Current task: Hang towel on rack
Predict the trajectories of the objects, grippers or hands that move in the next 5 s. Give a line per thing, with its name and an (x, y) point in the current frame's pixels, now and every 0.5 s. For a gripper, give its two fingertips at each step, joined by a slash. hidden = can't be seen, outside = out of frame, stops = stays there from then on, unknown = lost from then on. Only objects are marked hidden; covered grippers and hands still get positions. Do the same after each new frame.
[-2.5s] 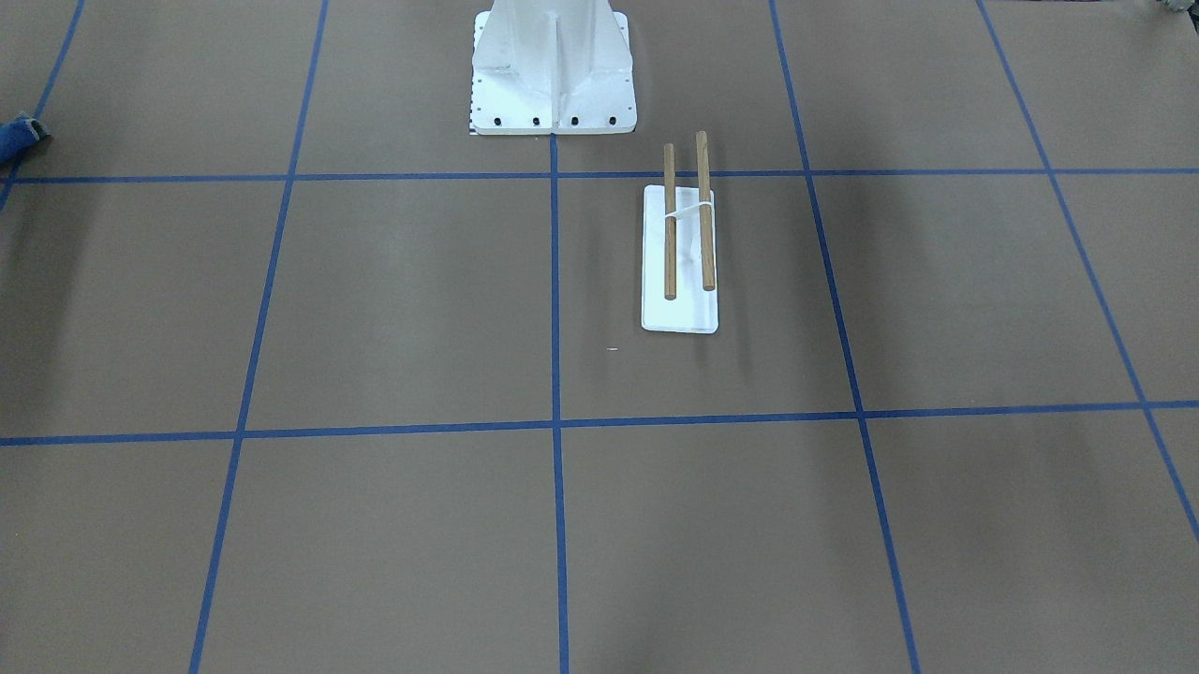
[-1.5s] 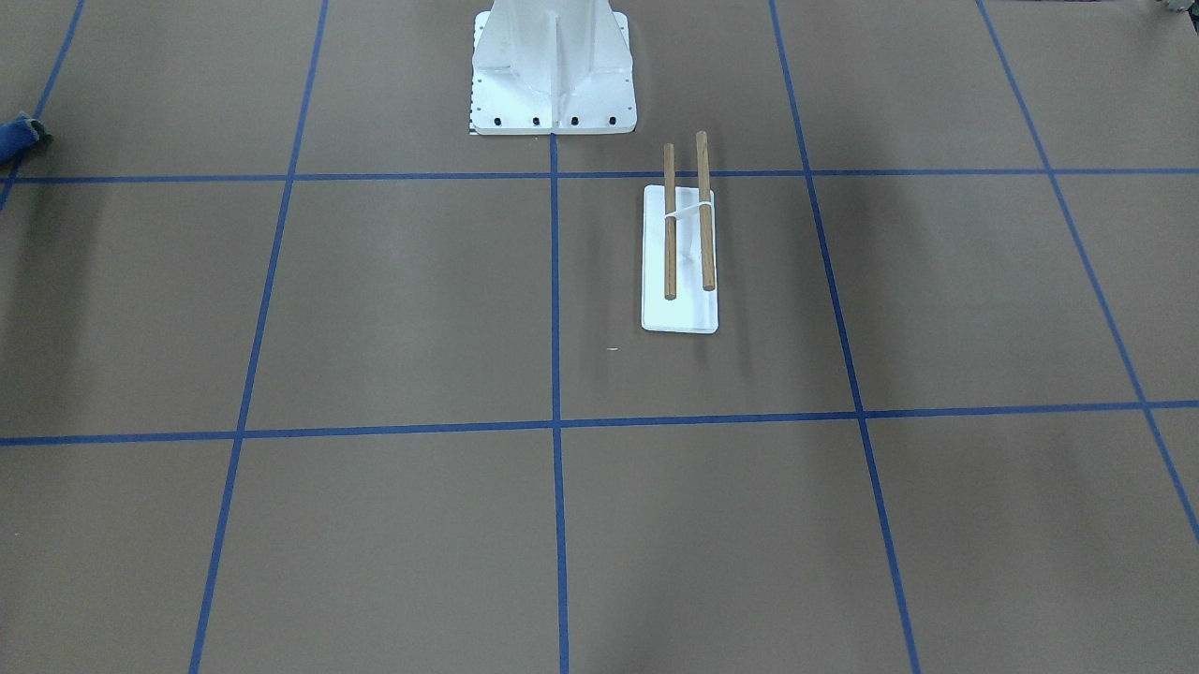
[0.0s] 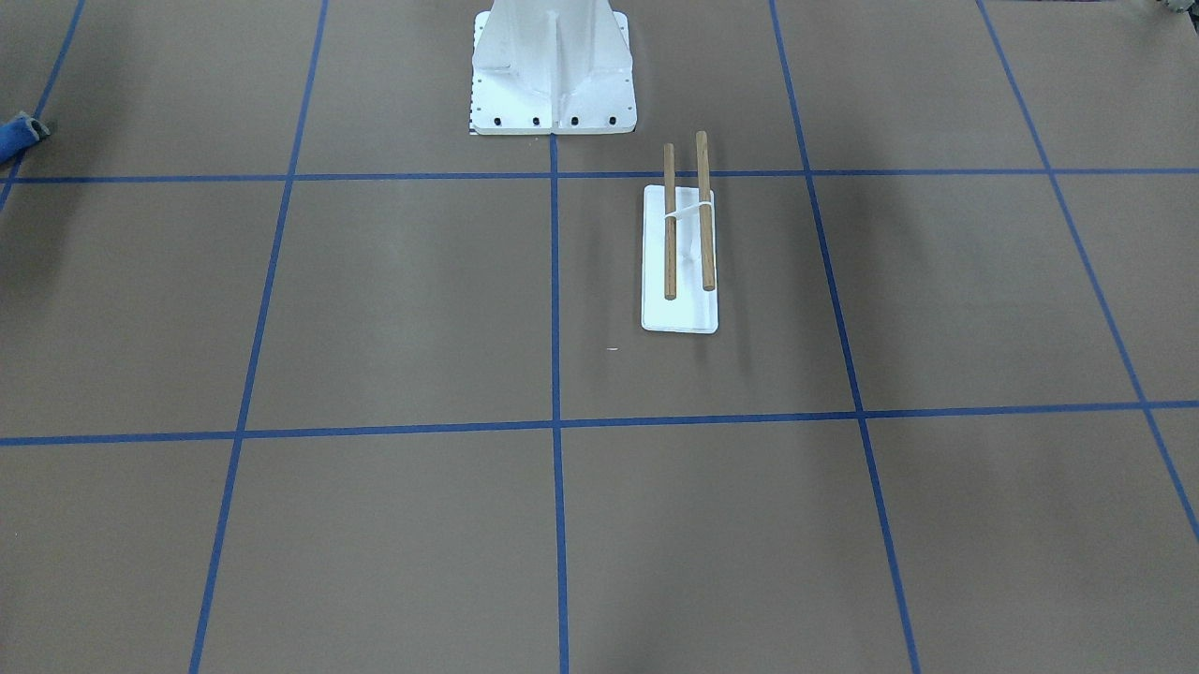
blue towel: (15, 137) (15, 137) (15, 137) (15, 137) (15, 137) (15, 137) (13, 140) (17, 255) (21, 369) (114, 411) (281, 391)
robot's left gripper: outside outside outside outside outside outside outside outside outside outside outside/(1132, 295)
robot's right gripper: outside outside outside outside outside outside outside outside outside (12, 401)/(10, 402) (268, 382)/(266, 384)

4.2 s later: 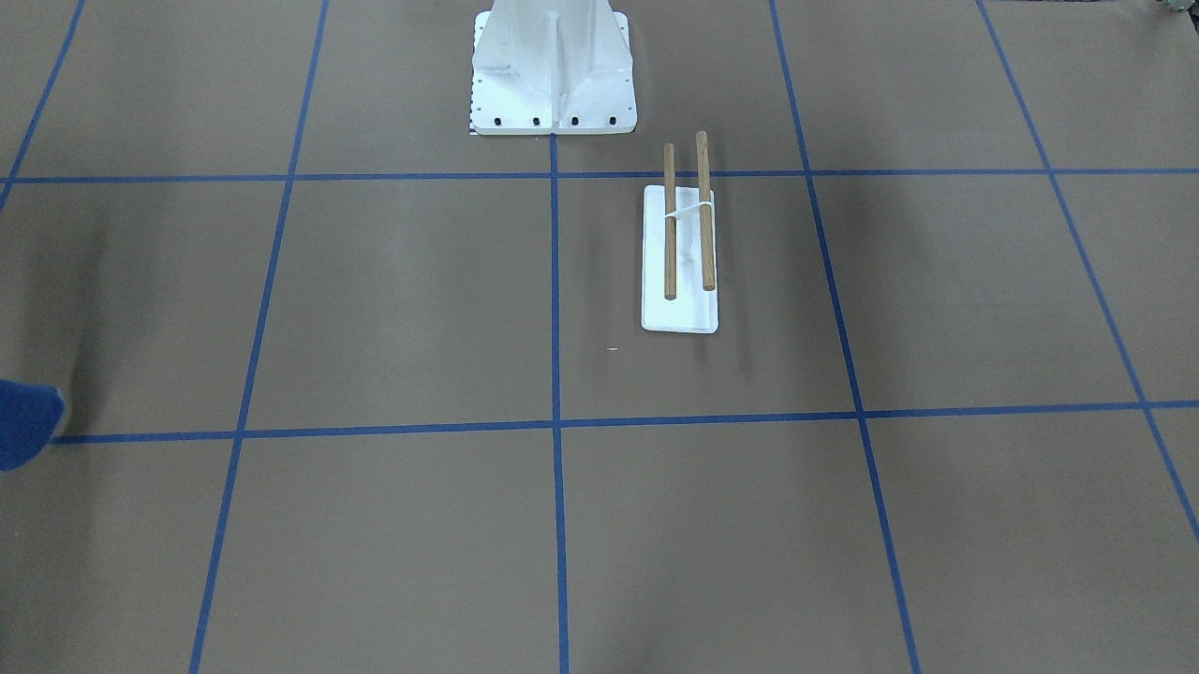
blue towel: (22, 421) (189, 402) (349, 379) (431, 323) (509, 270) (562, 233) (577, 227) stops
robot's left gripper: outside outside/(1196, 261) (1112, 343)/(1042, 321) (894, 329)/(840, 337) (757, 292)/(712, 323) (673, 275)/(628, 313) (646, 268)/(602, 307) (611, 268)/(590, 284) (602, 262)/(582, 275) (599, 260)/(581, 271) (591, 261)/(590, 261)
robot's right gripper: outside (139, 399)/(136, 401) (336, 357)/(334, 358) (454, 279)/(452, 281) (523, 225)/(521, 227) (571, 188)/(569, 190) (589, 179)/(588, 180) stops

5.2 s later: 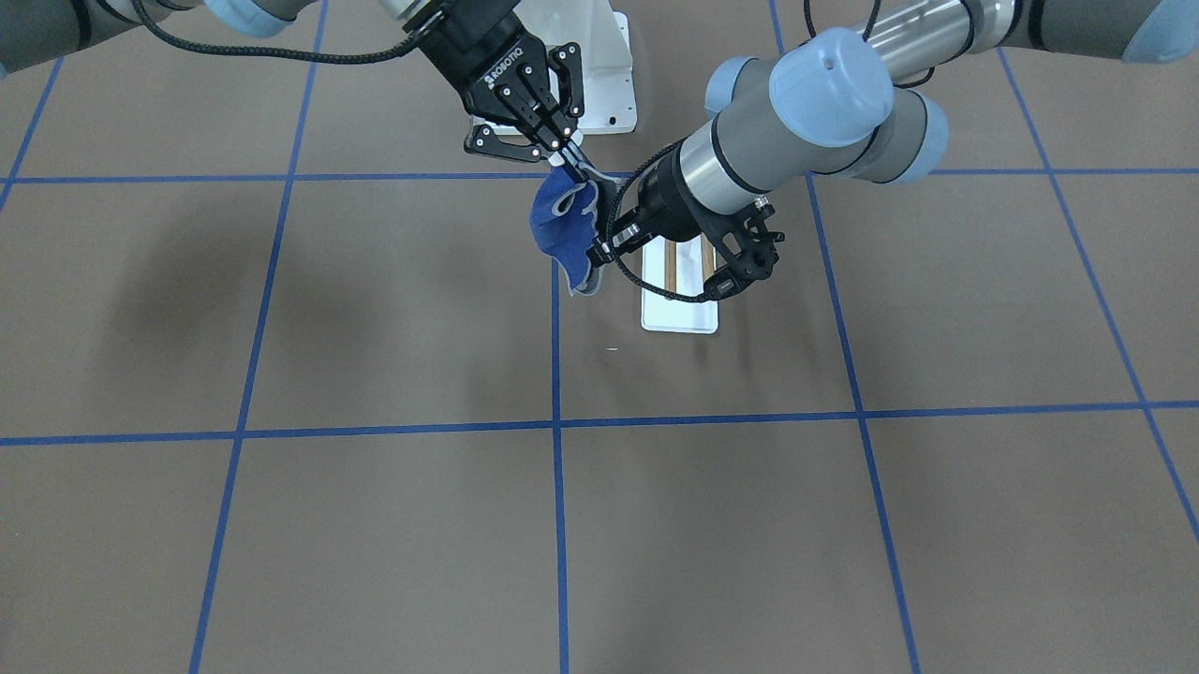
blue towel: (570, 227) (576, 232) (597, 241) (618, 250) (646, 225) (672, 202) (686, 211) (687, 227) (687, 239) stops
robot's left gripper: (592, 261)/(591, 262) (596, 266)/(595, 266) (606, 273)/(605, 274) (633, 267)/(632, 268) (668, 210)/(668, 210) (704, 200)/(703, 201) (702, 207)/(701, 208) (696, 218)/(695, 219) (727, 223)/(704, 247) (794, 253)/(756, 285) (900, 285)/(846, 299)
robot's right gripper: (587, 177)/(585, 179) (590, 158)/(573, 176) (583, 91)/(515, 160) (499, 143)/(422, 199) (361, 240)/(272, 262) (212, 312)/(114, 334) (126, 329)/(25, 357) (95, 329)/outside (87, 330)/outside (78, 330)/outside outside

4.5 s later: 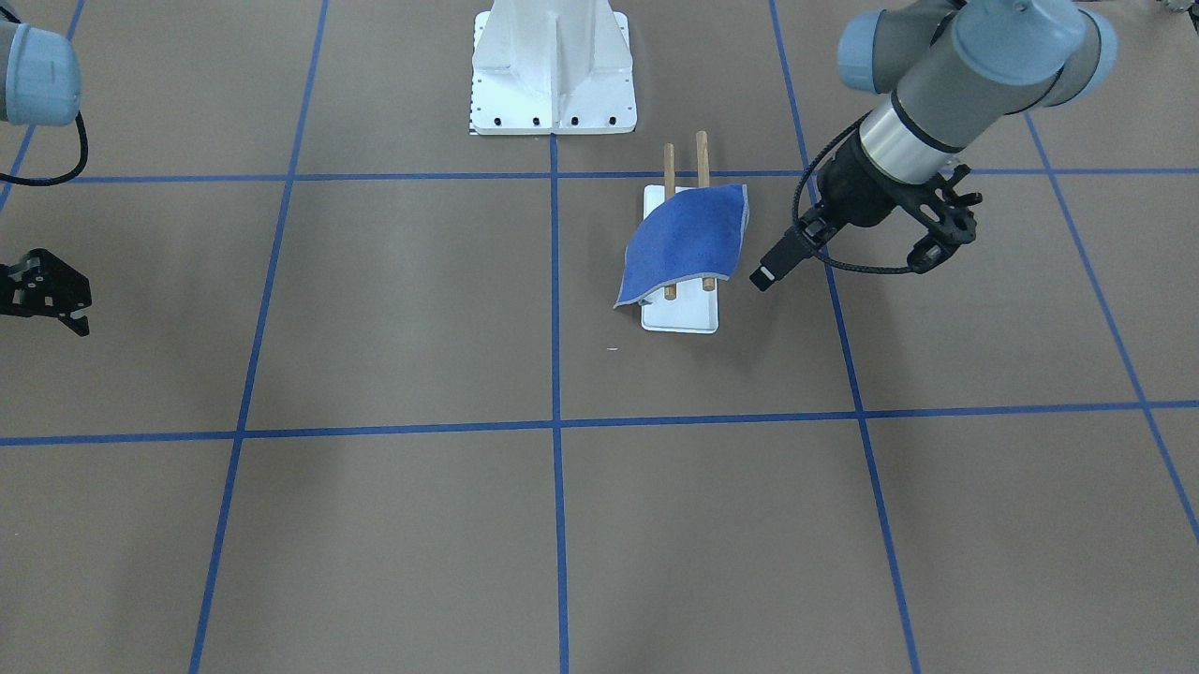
robot's left gripper: (794, 253)/(756, 285) (900, 285)/(846, 299) (1081, 305)/(1008, 298) outside/(1160, 273) outside outside stops
robot's right gripper: (78, 330)/outside outside outside outside outside stops

